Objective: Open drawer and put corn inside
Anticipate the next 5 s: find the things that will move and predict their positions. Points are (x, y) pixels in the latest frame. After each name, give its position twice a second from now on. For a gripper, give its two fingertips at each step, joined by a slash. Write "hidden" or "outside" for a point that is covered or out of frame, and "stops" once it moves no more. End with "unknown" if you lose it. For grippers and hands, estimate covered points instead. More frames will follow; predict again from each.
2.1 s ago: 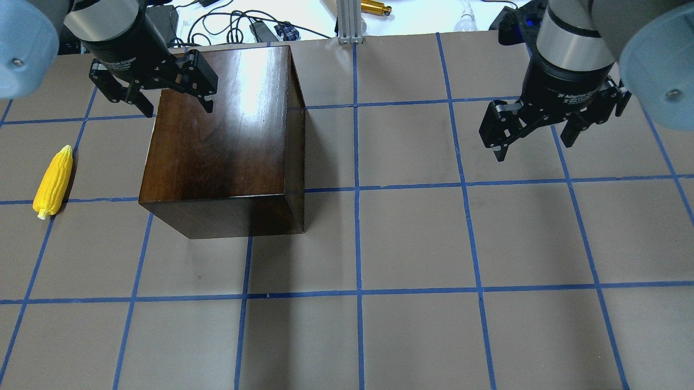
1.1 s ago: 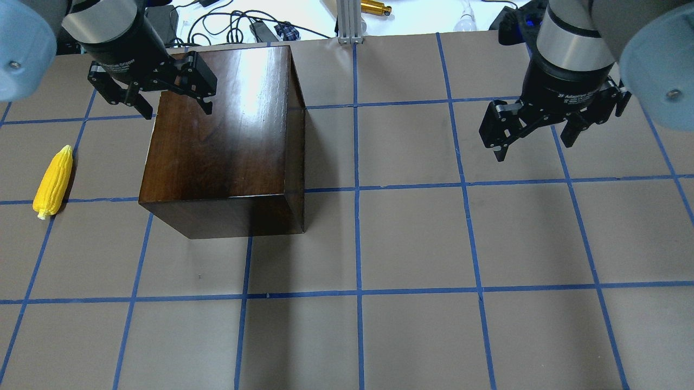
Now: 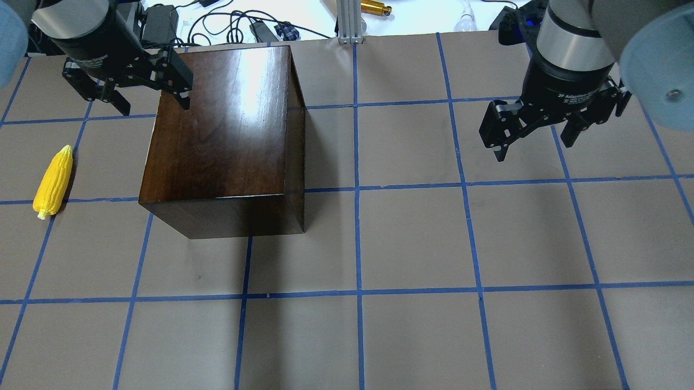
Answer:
left gripper: (126, 113)/(186, 107) (60, 120)/(119, 109) (23, 133)/(79, 125) (37, 146)/(87, 140) (73, 155)/(113, 148) (101, 145)/(133, 133) (117, 146)/(147, 133) (124, 149)/(151, 134) (128, 152)/(151, 134) (132, 155)/(151, 133) (125, 158)/(143, 135)

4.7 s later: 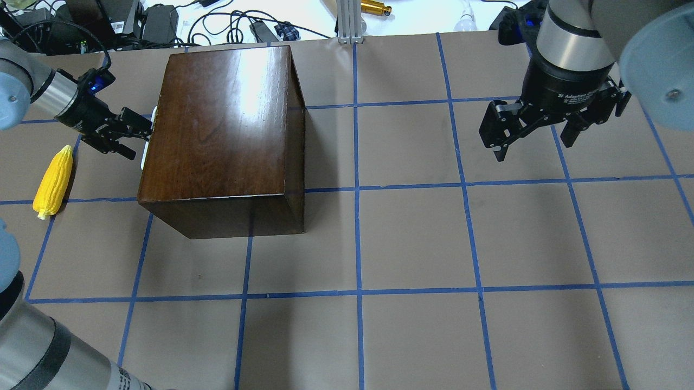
wooden drawer with pale interior: (204, 140) (193, 141) (181, 142) (162, 144) (153, 145) (149, 146) stops
left gripper: (133, 156)/(151, 133) (120, 159)/(139, 136) (107, 163)/(128, 138) (88, 169)/(110, 143) (80, 172)/(100, 146) (72, 172)/(92, 149) (56, 167)/(81, 149) (33, 159)/(66, 146) (21, 160)/(59, 153) (22, 169)/(60, 167) (32, 180)/(69, 179)

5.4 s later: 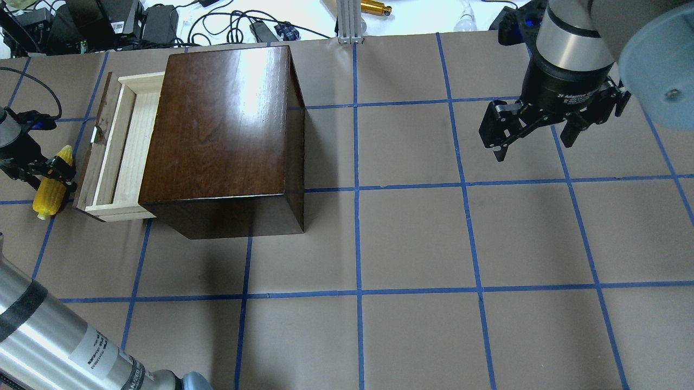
yellow corn cob: (53, 182) (53, 182) (53, 182) (51, 180) (50, 173) (55, 144) (61, 114) (94, 103) (119, 123) (132, 141) (134, 142)
left gripper: (36, 185)/(74, 184) (37, 186)/(73, 185) (40, 182)/(67, 184) (38, 180)/(65, 182) (36, 174)/(65, 176) (38, 148)/(76, 150) (41, 122)/(87, 124) (72, 113)/(120, 111) (95, 118)/(139, 115) (94, 117)/(139, 113) (111, 112)/(165, 108)

